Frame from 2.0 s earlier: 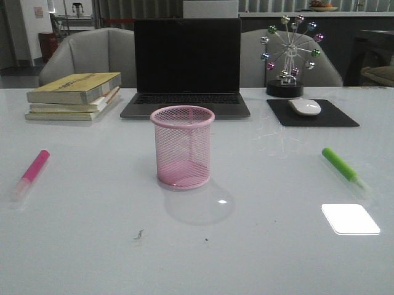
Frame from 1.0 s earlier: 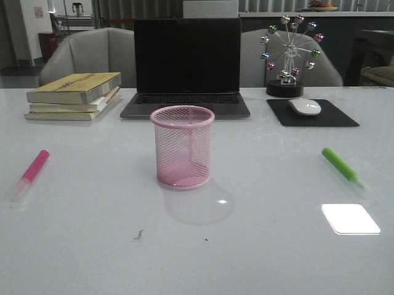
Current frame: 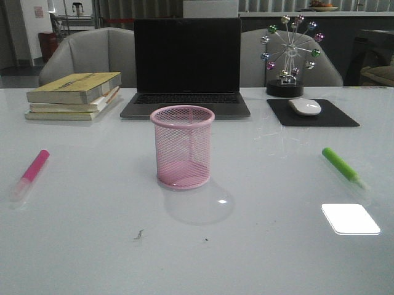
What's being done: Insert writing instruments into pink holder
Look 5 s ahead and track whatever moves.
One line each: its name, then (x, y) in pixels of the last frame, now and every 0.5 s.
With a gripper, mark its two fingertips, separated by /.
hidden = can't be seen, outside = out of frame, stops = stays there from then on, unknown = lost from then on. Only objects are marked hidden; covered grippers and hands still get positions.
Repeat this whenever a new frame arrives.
green highlighter pen: (346, 170) (346, 170) (346, 170) (346, 170) (346, 170) (346, 170) (346, 170) (350, 168) (289, 71) (210, 50) (186, 70)
robot's right gripper: outside outside outside (358, 105)/outside (333, 151)/(366, 153) (334, 173)/(366, 175) (336, 179)/(366, 180) (340, 178)/(357, 179) (277, 75)/(292, 76) (189, 39)/(206, 39) (177, 77)/(194, 76)

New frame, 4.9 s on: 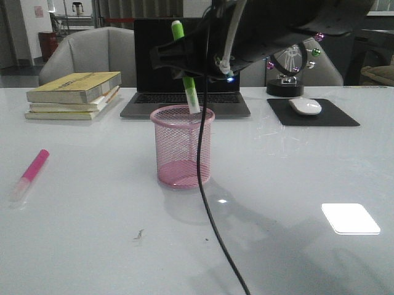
green highlighter pen: (186, 67) (184, 85) (179, 136) (181, 136) stops
pink highlighter pen: (30, 175) (30, 175) (30, 175) (30, 175) (30, 175) (30, 175) (30, 175) (30, 175) (27, 176) (19, 171) (54, 116)
robot's left gripper: outside outside outside outside outside outside/(24, 44) (14, 119)/(44, 117) (19, 148)/(48, 146) (24, 167)/(52, 164) (31, 169)/(44, 168) (61, 89)/(72, 87)
robot's right gripper: (178, 72)/(194, 71) (176, 88)/(192, 86) (201, 69)/(226, 69) (372, 14)/outside outside outside outside outside outside outside outside

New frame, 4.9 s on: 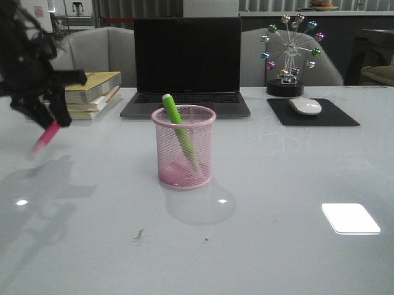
green highlighter pen: (183, 136) (183, 136) (183, 136) (183, 136) (183, 136) (183, 136) (177, 135) (174, 135) stops
pink highlighter pen: (45, 139) (100, 5) (159, 26) (198, 55) (201, 83) (201, 104) (192, 127) (186, 136) stops
robot's left gripper: (56, 120)/(68, 117) outside outside (201, 20)/(215, 16) (203, 57)/(216, 55) (201, 65)/(217, 62) (178, 45)/(207, 43) outside outside outside outside

